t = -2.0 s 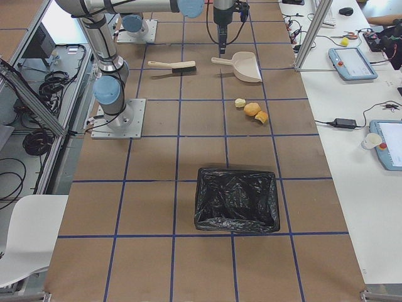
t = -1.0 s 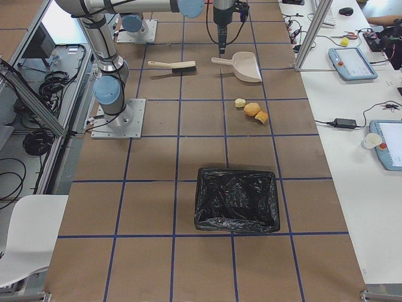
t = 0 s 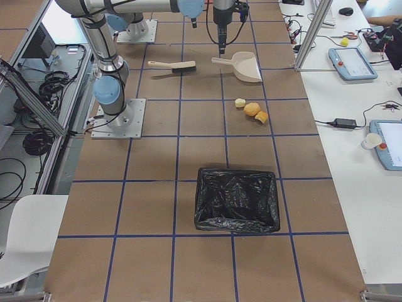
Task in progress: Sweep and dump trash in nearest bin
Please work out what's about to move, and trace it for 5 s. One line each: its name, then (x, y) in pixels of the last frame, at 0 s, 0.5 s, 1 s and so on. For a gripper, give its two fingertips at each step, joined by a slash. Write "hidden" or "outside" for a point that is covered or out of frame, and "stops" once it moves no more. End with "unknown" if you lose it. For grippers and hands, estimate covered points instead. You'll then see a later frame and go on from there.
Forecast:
robot's left gripper: (194, 21)/(195, 28) (180, 38)/(181, 46) (170, 47)/(173, 55) (166, 59)/(168, 68) (165, 60)/(164, 69) (164, 60)/(164, 70) (163, 60)/(163, 70) (162, 61)/(162, 70) (161, 64)/(161, 67) (159, 55)/(159, 57) (162, 42)/(161, 45)

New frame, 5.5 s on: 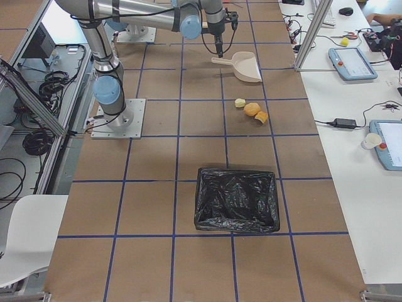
beige hand brush with black bristles: hidden hidden (221, 7) (222, 7) (226, 9) (230, 12) (233, 18) (234, 31) (237, 51) (238, 66) (239, 80)
beige dustpan: (243, 66) (243, 66) (243, 66) (243, 66) (246, 64) (250, 63) (254, 66) (257, 79) (259, 100) (257, 112) (255, 122)
robot's left gripper: (184, 25)/(184, 28) (203, 8)/(204, 10) (208, 5)/(209, 7) (208, 6)/(209, 8) (210, 8)/(211, 9) (217, 11)/(218, 13) (217, 13)/(218, 15) (220, 31)/(221, 33) (221, 51)/(222, 53) (225, 71)/(226, 73) (223, 90)/(224, 93)
robot's right gripper: (220, 44)/(221, 57) (222, 45)/(223, 57) (221, 55)/(223, 65) (220, 57)/(222, 66) (221, 61)/(222, 65) (223, 60)/(224, 63) (230, 61)/(232, 65) (234, 75)/(237, 79) (234, 102)/(239, 106) (242, 129)/(249, 131) (253, 148)/(261, 148)

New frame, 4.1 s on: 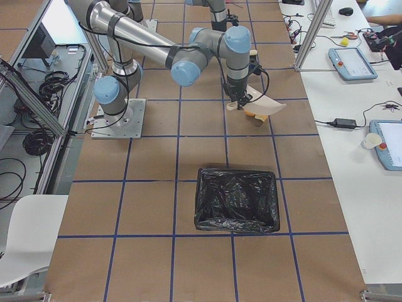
beige hand brush with black bristles: (237, 53) (238, 68) (239, 82) (239, 93) (240, 94) (243, 99) (243, 104) (239, 112) (235, 107) (232, 101) (229, 97)
beige dustpan: (259, 103) (257, 113) (255, 123) (253, 131) stops
pale yellow food chunk: hidden hidden hidden hidden (240, 103) (239, 108) (239, 113) (238, 117) (235, 117) stops
robot's left gripper: (222, 53)/(223, 55) (225, 73)/(226, 76) (223, 90)/(224, 93) (225, 91)/(225, 94) (226, 92)/(227, 95) (230, 97)/(231, 100) (229, 102)/(229, 104) (224, 109)/(224, 112) (220, 107)/(220, 110) (224, 90)/(224, 94) (215, 89)/(215, 93)
robot's right gripper: (234, 105)/(240, 108) (244, 132)/(252, 134) (253, 149)/(261, 149) (255, 153)/(261, 152) (256, 157)/(263, 157) (256, 155)/(263, 155) (255, 152)/(262, 152) stops

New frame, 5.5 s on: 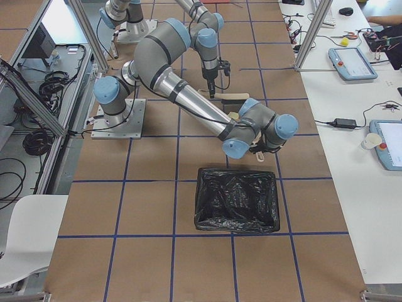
beige hand brush with black bristles: (227, 97) (231, 104) (235, 107) (241, 104) (242, 84) (231, 62) (214, 49) (202, 52) (190, 54) (187, 58) (185, 60)
beige dustpan: (255, 132) (255, 132) (255, 132) (255, 132) (255, 129) (262, 118) (265, 118) (256, 144) (246, 170) (242, 195) (239, 214)
pale yellow food chunk: (234, 116) (234, 116) (234, 117) (236, 118) hidden hidden (249, 103) (239, 129) (229, 155) (234, 187) (239, 213)
round orange bread roll: hidden hidden hidden hidden hidden hidden (255, 119) (246, 144) (236, 168) hidden hidden
small orange bread piece: hidden hidden hidden hidden hidden hidden (268, 127) (258, 154) (247, 180) hidden hidden
robot's left gripper: (212, 94)/(213, 97) (216, 103)/(217, 106) (219, 106)/(220, 109) (226, 107)/(227, 110) (225, 90)/(226, 93) (218, 55)/(218, 58) (194, 39)/(194, 42) (185, 44)/(185, 46) (176, 51)/(176, 53) (172, 56)/(172, 58) (172, 57)/(171, 60)
robot's right gripper: (254, 152)/(260, 152) (254, 152)/(260, 152) (254, 152)/(260, 152) (254, 152)/(261, 152) (255, 150)/(262, 150) (257, 144)/(263, 145) (255, 138)/(262, 140) (239, 158)/(247, 162) (219, 195)/(227, 200) (210, 224)/(218, 229) (217, 227)/(226, 231)

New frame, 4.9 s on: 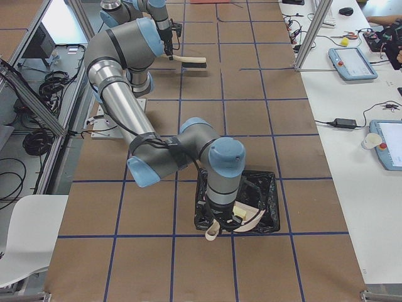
beige hand brush with black bristles: (186, 60) (182, 60) (179, 60) (179, 60) (178, 60) (178, 60) (178, 60) (178, 61) (177, 64) (177, 66) (177, 67)
beige dustpan: (239, 215) (241, 209) (243, 201) (251, 155) (254, 125) (254, 106) (260, 93) (265, 81) (263, 77) (260, 73) (258, 70)
pale yellow food chunk: (239, 213) hidden hidden (256, 201) stops
robot's right gripper: (212, 228)/(221, 232) (227, 222)/(236, 225) (234, 211)/(244, 213) (232, 166)/(242, 167) (226, 132)/(233, 136) (228, 109)/(233, 113) (236, 86)/(239, 91) (241, 73)/(242, 78) (238, 67)/(239, 72) (236, 66)/(237, 71) (234, 63)/(235, 67)

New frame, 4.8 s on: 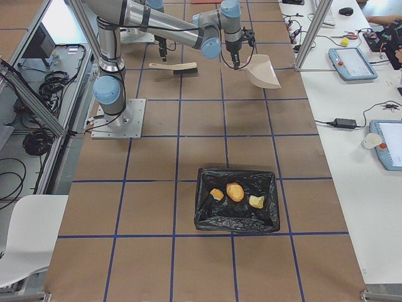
beige dustpan: (259, 71) (257, 69) (254, 66) (252, 64) (250, 64) (247, 65) stops
robot's left gripper: (166, 55)/(165, 61) (170, 48)/(168, 57) (183, 39)/(180, 48) (198, 26)/(197, 34) (207, 3)/(208, 11) outside outside outside outside stops
robot's right gripper: (235, 65)/(236, 69) (233, 62)/(234, 66) (232, 60)/(233, 64) (230, 58)/(231, 62) (226, 58)/(227, 62) (225, 59)/(226, 63) (225, 60)/(225, 63) (224, 60)/(225, 64) (225, 59)/(224, 64) (227, 56)/(227, 62) (229, 44)/(230, 51)

